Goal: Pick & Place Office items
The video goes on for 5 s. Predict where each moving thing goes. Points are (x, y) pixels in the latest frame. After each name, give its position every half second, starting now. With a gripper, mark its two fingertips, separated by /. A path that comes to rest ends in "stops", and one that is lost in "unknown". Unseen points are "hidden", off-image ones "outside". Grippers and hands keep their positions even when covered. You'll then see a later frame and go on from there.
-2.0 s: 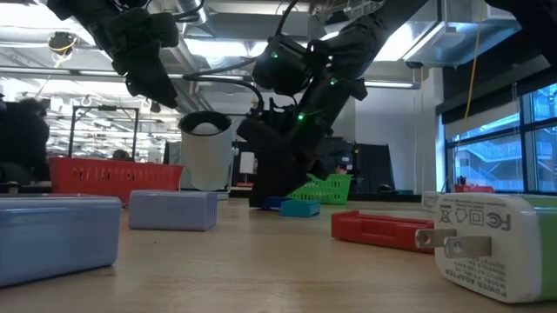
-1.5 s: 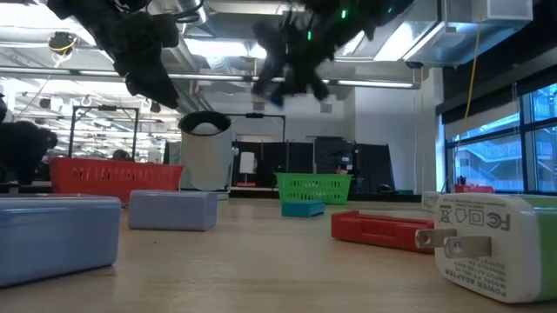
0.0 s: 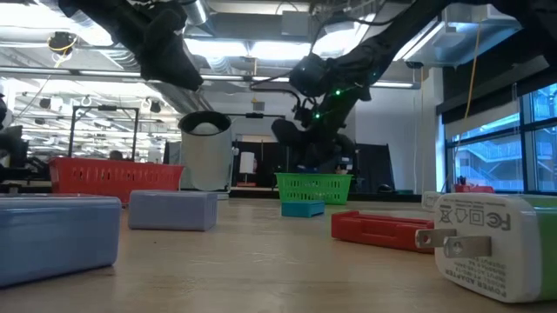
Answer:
white power adapter: (436, 202) (436, 202) (436, 202) (436, 202) (436, 202) (437, 202) (395, 158) (323, 84) (262, 25) (249, 23) (247, 25)
robot's left gripper: (198, 89)/(202, 83) (198, 89)/(203, 83) (198, 89)/(202, 84) (198, 89)/(202, 84) (198, 89)/(203, 82) (197, 90)/(202, 83) (197, 90)/(202, 83) (200, 87)/(205, 80) (224, 38)/(230, 27) (248, 13)/outside (255, 17)/outside
robot's right gripper: (291, 169)/(303, 171) (286, 157)/(307, 163) (340, 117)/(353, 129) (399, 143)/(392, 145) (462, 192)/(435, 190) (460, 216)/(436, 208) (450, 212)/(444, 209) (304, 95)/(311, 98) (262, 25)/(268, 33) (244, 29)/(248, 39) (238, 17)/(241, 28)

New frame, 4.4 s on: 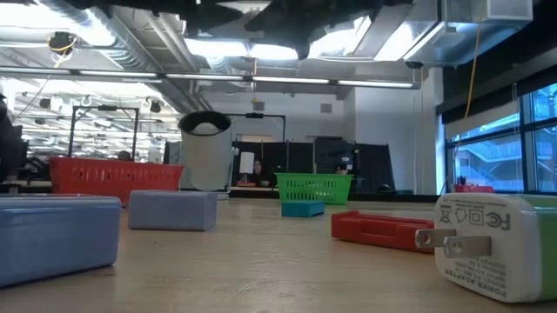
white power adapter: (249, 23) (247, 25) (247, 25) (246, 27) (241, 38) hidden hidden hidden hidden hidden hidden
robot's left gripper: (243, 14)/outside (255, 16)/outside (256, 16)/(257, 3) (256, 16)/(257, 5) (255, 26)/(256, 15) (182, 134)/(187, 127) (90, 181)/(93, 179) (114, 168)/(116, 165) (162, 128)/(165, 123) (170, 122)/(172, 118) (170, 122)/(172, 118)
robot's right gripper: (247, 29)/(251, 39) (238, 19)/(242, 30) (237, 17)/(241, 28) (238, 20)/(242, 34) (270, 36)/(279, 64) (308, 72)/(318, 91) (325, 92)/(338, 104) (324, 92)/(340, 104) (415, 141)/(438, 141) (485, 203)/(510, 205) (532, 227)/(551, 225)

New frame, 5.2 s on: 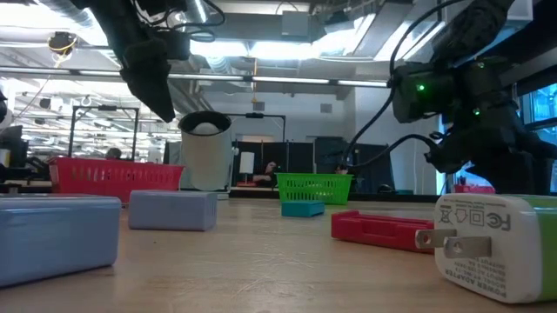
teal block: hidden (437, 185) (314, 87) (287, 38) (296, 80) (294, 161) (293, 170) hidden hidden hidden hidden
robot's left gripper: (171, 122)/(173, 119) (183, 115)/(187, 113) (215, 91)/(220, 87) (237, 63)/(243, 55) (239, 57)/(245, 51) (238, 60)/(244, 53) (238, 60)/(244, 54) (236, 63)/(242, 57) (224, 81)/(229, 75) (215, 84)/(220, 74) (208, 74)/(216, 55)
robot's right gripper: (537, 227)/(550, 226) (428, 192)/(440, 195) (300, 75)/(312, 82) (276, 21)/(287, 30) (287, 76)/(299, 81) (283, 158)/(296, 161) (281, 164)/(298, 168) (289, 145)/(315, 151) (291, 97)/(305, 110) (299, 122)/(281, 129) (313, 192)/(282, 189)

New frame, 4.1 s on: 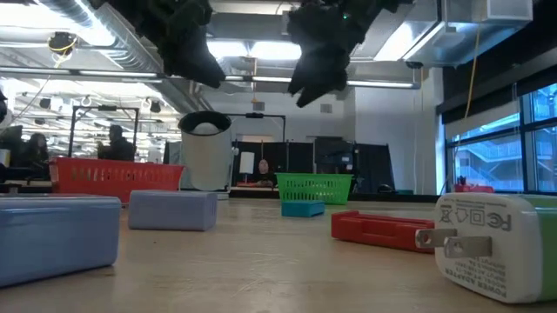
teal block: (303, 209) (303, 209) (303, 209) (297, 177) (288, 125) (281, 77) (283, 48) (283, 40) (291, 84) hidden hidden
robot's left gripper: (219, 86)/(224, 79) (214, 81)/(219, 68) (206, 71)/(215, 50) (202, 65)/(210, 41) stops
robot's right gripper: (291, 94)/(299, 107) (302, 145)/(279, 147) (317, 206)/(285, 202) (310, 216)/(292, 213) (292, 170)/(290, 170) (274, 68)/(283, 73) (274, 39)/(283, 46) (272, 35)/(283, 42) (282, 80)/(293, 83) (295, 151)/(306, 150) (302, 177)/(313, 174)

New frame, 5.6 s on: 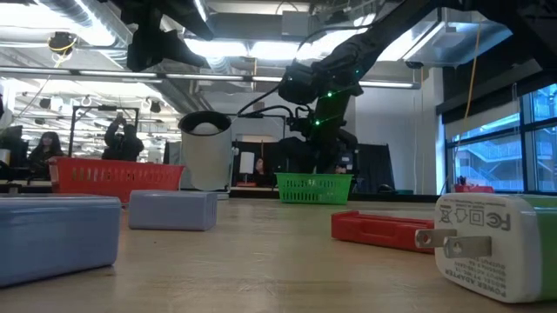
lavender power adapter: (173, 210) (173, 210) (173, 210) (173, 210) (173, 210) (173, 210) (177, 211) (184, 210) (189, 210) (191, 210) (200, 206)
robot's left gripper: (202, 64)/(211, 41) (202, 64)/(211, 41) (205, 64)/(214, 41) (212, 56)/(220, 32) (195, 108)/(189, 73) (196, 149)/(177, 136) (195, 172)/(158, 167) (202, 190)/(170, 195) (212, 179)/(184, 186) (201, 205)/(173, 217) (203, 208)/(185, 216)
robot's right gripper: (303, 180)/(318, 175) (300, 148)/(319, 145) (331, 81)/(348, 81) (374, 42)/(392, 47) (386, 19)/(401, 30) (387, 17)/(402, 28) stops

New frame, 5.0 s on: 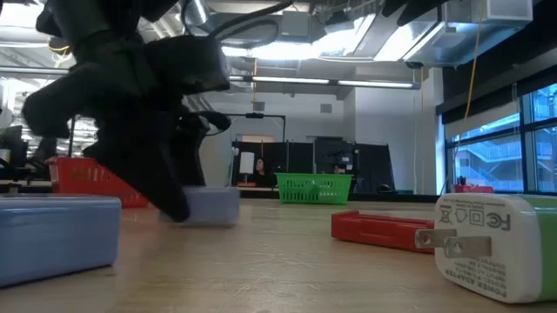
lavender power adapter: (200, 206) (317, 57) hidden hidden (198, 7) hidden hidden hidden hidden hidden hidden
robot's left gripper: (203, 208)/(185, 216) (309, 78)/(325, 61) outside outside (171, 58)/(176, 50) (122, 146)/(122, 151) (123, 159)/(122, 166) (136, 139)/(136, 140) (155, 101)/(157, 96) (151, 90)/(160, 83) (150, 88)/(165, 80)
robot's right gripper: (385, 16)/(399, 25) (385, 16)/(399, 25) (382, 15)/(398, 24) (376, 16)/(396, 23) (372, 29)/(395, 34) (359, 57)/(382, 58) (356, 96)/(378, 98) (378, 106)/(393, 117) (331, 128)/(339, 144) (354, 135)/(354, 153) (303, 132)/(334, 154)

